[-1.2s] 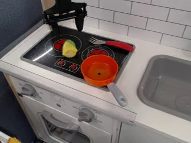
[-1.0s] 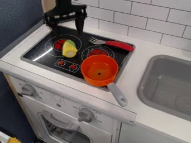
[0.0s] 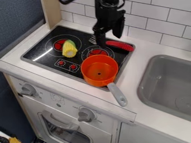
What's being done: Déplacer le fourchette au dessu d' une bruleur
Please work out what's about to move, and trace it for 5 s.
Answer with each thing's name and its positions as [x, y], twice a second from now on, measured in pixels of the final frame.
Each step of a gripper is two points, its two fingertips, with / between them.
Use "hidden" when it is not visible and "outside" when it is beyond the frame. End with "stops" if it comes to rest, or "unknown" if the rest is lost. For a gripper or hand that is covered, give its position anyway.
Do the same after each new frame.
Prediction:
fork with red handle: [113, 44] [113, 44] [112, 45] [112, 47] [112, 44] [99, 36] [85, 45] [80, 52] [80, 54] [80, 47] [78, 41]
yellow and green toy corn: [70, 49] [70, 49] [70, 49] [70, 49] [70, 49] [70, 49] [70, 49] [70, 49] [70, 48] [71, 44] [72, 38]
black robot gripper: [103, 48]/[118, 38] [107, 52]/[121, 42] [110, 54]/[120, 47] [112, 55]/[118, 49] [110, 51]/[117, 45] [96, 42]/[104, 36] [83, 51]/[90, 45] [79, 59]/[85, 52] [80, 60]/[86, 52] [81, 53]/[85, 46] [80, 46]/[83, 40]

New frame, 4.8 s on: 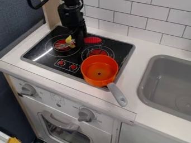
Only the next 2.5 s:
fork with red handle: [78, 43] [78, 39] [78, 35] [77, 39] [78, 44] [80, 49]
yellow and green toy corn: [73, 41] [72, 35] [71, 32] stops
black robot gripper: [80, 47]/[83, 41] [80, 43]/[83, 37] [80, 39]/[83, 33] [79, 44]/[82, 38] [79, 50]/[84, 43] [79, 54]/[85, 48]

